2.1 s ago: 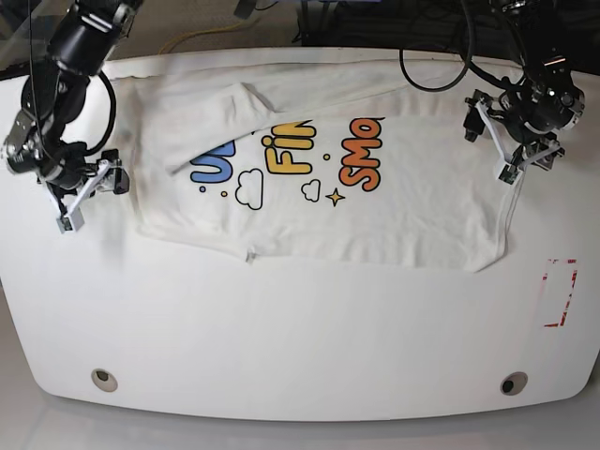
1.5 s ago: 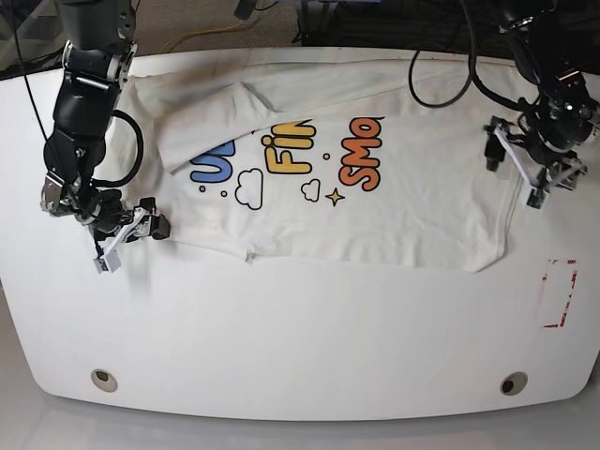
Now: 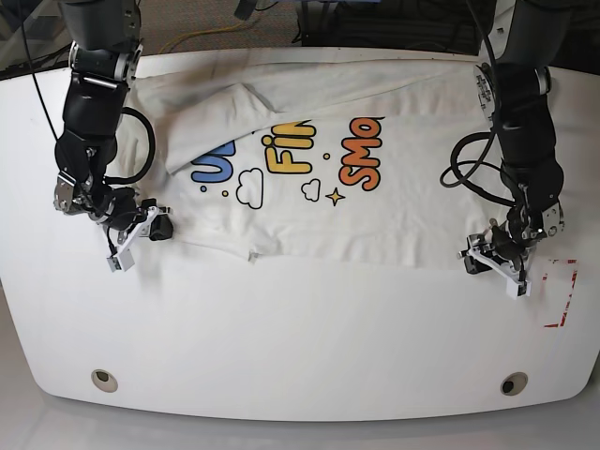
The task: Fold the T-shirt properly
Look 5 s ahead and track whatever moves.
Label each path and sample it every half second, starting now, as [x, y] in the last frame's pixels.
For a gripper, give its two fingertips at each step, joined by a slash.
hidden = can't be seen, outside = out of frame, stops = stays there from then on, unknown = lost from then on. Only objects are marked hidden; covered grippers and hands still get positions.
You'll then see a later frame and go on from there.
white printed T-shirt: [319, 161] [325, 176] [329, 184] [331, 163] [333, 150] [333, 149] [333, 148] [334, 147] [336, 147] [336, 149] [337, 152]
robot's left gripper: [489, 268]/[473, 272] [496, 275]/[495, 275] [507, 292]/[506, 292] [517, 229]/[516, 228] [532, 172]/[499, 160] [543, 194]/[501, 177] [523, 179]/[484, 163] [517, 167]/[479, 150] [517, 167]/[479, 151] [519, 174]/[480, 157] [550, 188]/[508, 175]
robot's right gripper: [167, 235]/[164, 235] [162, 247]/[160, 247] [146, 261]/[144, 262] [133, 211]/[131, 212] [156, 157]/[131, 167] [151, 195]/[120, 205] [168, 185]/[139, 190] [159, 188]/[158, 189] [148, 157]/[146, 157] [142, 161]/[104, 169] [204, 137]/[174, 144]

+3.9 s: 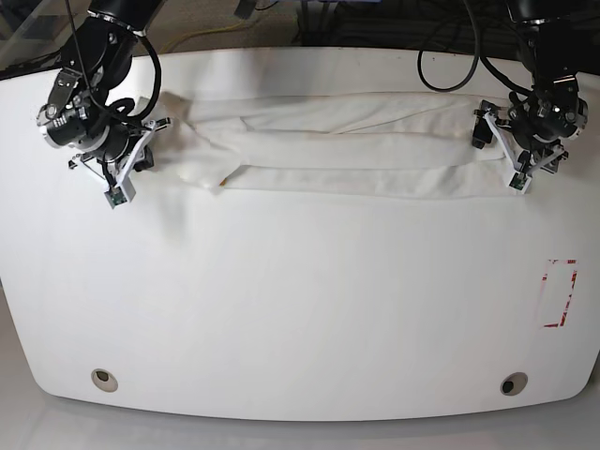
white printed T-shirt: [336, 146] [336, 149] [337, 151] [337, 154] [339, 153] [340, 150] [341, 147] [340, 143] [330, 141] [313, 145] [303, 148]
robot's left gripper: [517, 168]/[479, 151] [517, 169]/[479, 153] [538, 183]/[499, 167] [545, 165]/[503, 159] [542, 156]/[501, 153] [561, 143]/[520, 141] [548, 142]/[512, 139] [513, 140]/[509, 140] [507, 145]/[504, 144] [417, 171]/[413, 169] [364, 188]/[361, 186]
robot's right gripper: [147, 165]/[145, 166] [150, 156]/[117, 163] [195, 135]/[163, 143] [220, 150]/[192, 158] [221, 150]/[192, 157] [221, 146]/[192, 154] [221, 146]/[192, 154] [221, 146]/[192, 154] [221, 146]/[192, 154] [225, 146]/[196, 154] [227, 147]/[198, 154]

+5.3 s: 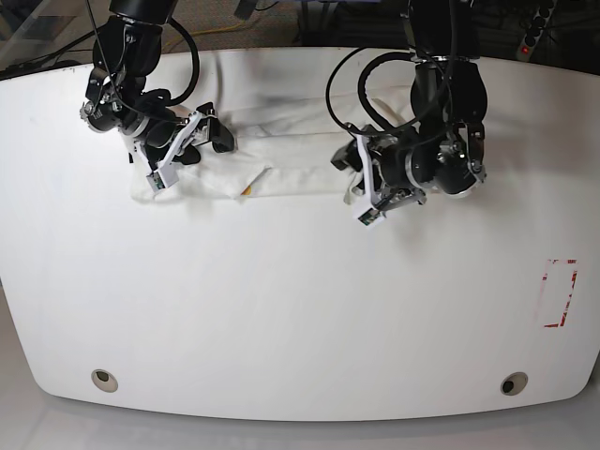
white printed T-shirt: [300, 149] [305, 150] [307, 151] [305, 152] [304, 152] [303, 154] [302, 155] [301, 157] [299, 159] [300, 162] [311, 168]
robot's left gripper: [351, 185]/[332, 168] [382, 210]/[356, 181] [415, 172]/[400, 156] [302, 153]/[294, 133] [390, 181]/[377, 162] [417, 140]/[412, 136] [415, 144]/[411, 141] [426, 165]/[422, 162] [447, 176]/[442, 173] [425, 178]/[421, 176] [389, 177]/[385, 175]
robot's right gripper: [227, 149]/[198, 157] [233, 151]/[204, 158] [241, 151]/[213, 158] [238, 150]/[210, 157] [233, 152]/[202, 162] [163, 181]/[119, 180] [153, 178]/[117, 169] [218, 179]/[192, 177] [196, 173]/[189, 173] [184, 175]/[177, 175] [186, 172]/[179, 173]

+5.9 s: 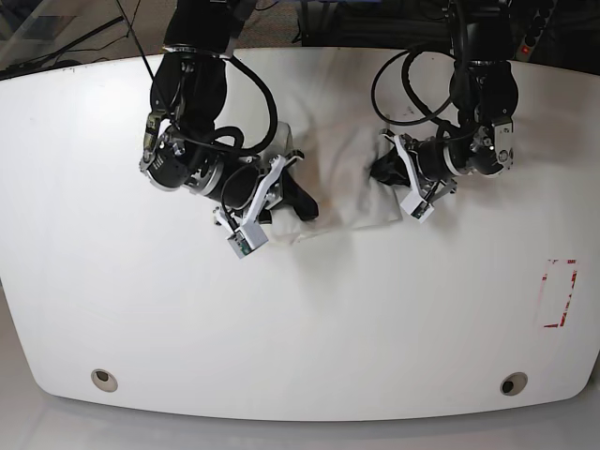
white printed T-shirt: [330, 179] [330, 180] [331, 180] [357, 175] [357, 175] [357, 175] [360, 174] [364, 173] [364, 179] [364, 187] [399, 184]
robot's left gripper: [382, 168]/[378, 166] [382, 168]/[378, 166] [382, 169]/[378, 167] [444, 173]/[440, 171] [502, 193]/[498, 190] [405, 185]/[401, 180] [413, 175]/[409, 172] [409, 176]/[405, 172] [431, 142]/[427, 139] [426, 213]/[422, 210] [455, 238]/[447, 229]
robot's right gripper: [311, 216]/[304, 220] [349, 216]/[339, 222] [384, 204]/[345, 228] [359, 180]/[320, 209] [355, 178]/[317, 203] [330, 226]/[318, 233] [300, 208]/[288, 214] [284, 226]/[272, 233] [305, 220]/[293, 229] [290, 179]/[279, 188] [358, 147]/[348, 157]

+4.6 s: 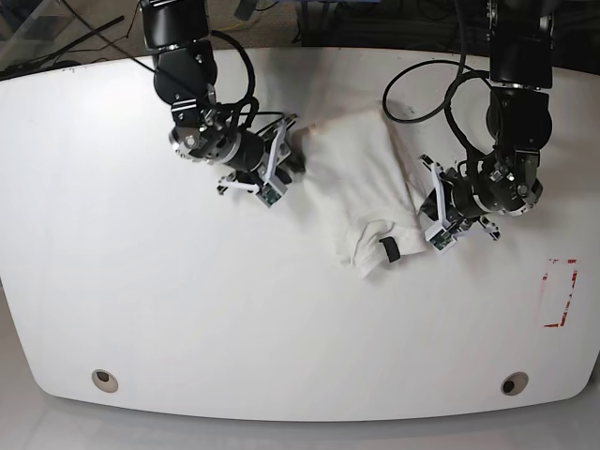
white printed T-shirt: [364, 188] [400, 184] [405, 184] [439, 181] [520, 169] [598, 157] stops
robot's left gripper: [427, 220]/[423, 216] [454, 240]/[439, 226] [411, 201]/[381, 180] [476, 193]/[448, 180] [587, 171]/[561, 160] outside/[598, 203] [558, 249]/[523, 236] [474, 198]/[435, 189] [470, 95]/[430, 90] outside outside
robot's right gripper: [301, 169]/[290, 178] [363, 151]/[352, 162] [335, 160]/[324, 171] [321, 168]/[310, 178] [320, 180]/[309, 191] [320, 181]/[308, 192] [274, 224]/[260, 233] [197, 210]/[183, 215] [177, 116]/[163, 119] [179, 11]/[166, 14] outside

